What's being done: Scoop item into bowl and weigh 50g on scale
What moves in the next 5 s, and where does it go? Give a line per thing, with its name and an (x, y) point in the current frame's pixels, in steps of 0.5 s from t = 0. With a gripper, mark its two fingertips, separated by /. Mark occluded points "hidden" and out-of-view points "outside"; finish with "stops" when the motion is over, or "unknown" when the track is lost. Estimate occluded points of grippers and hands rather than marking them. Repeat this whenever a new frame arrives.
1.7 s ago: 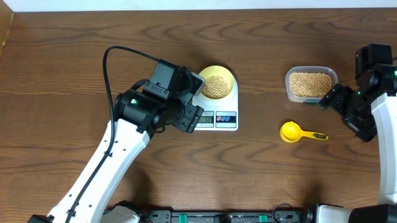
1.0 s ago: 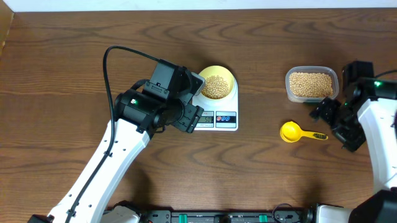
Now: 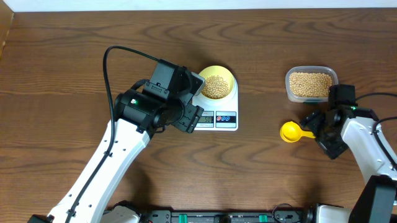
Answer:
yellow measuring scoop: (300, 133) (300, 133) (300, 132) (300, 133) (300, 146) (299, 149) (302, 140) (316, 113) (326, 91) (322, 84) (313, 80)
robot's right gripper: (307, 126)/(327, 149) (311, 128)/(329, 151) (314, 132)/(325, 148) (315, 132)/(324, 145) (317, 137)/(321, 142) (319, 139)/(319, 139) (321, 136)/(321, 136) (339, 89)/(339, 89) (345, 55)/(345, 55) (326, 55)/(326, 55) (318, 50)/(318, 50)

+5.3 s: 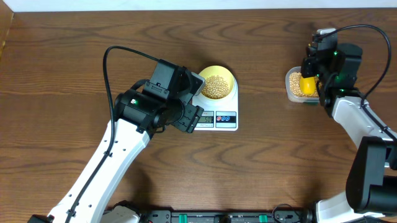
robot's right gripper: (308, 48)/(308, 48) (305, 53)/(305, 53) (297, 54)/(313, 51) (294, 51)/(319, 48) (305, 62)/(343, 56) (310, 131)/(353, 124) (312, 147)/(355, 143) (298, 128)/(335, 121) (286, 130)/(318, 121) stops

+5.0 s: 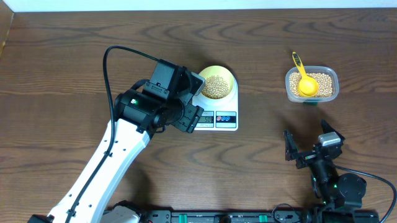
robot's left gripper: (179, 105)/(198, 117) (179, 105)/(198, 117) (177, 105)/(197, 118) (120, 85)/(147, 91) (99, 93)/(129, 96) (112, 105)/(138, 107) (119, 121)/(144, 122) (124, 127)/(147, 129) stops

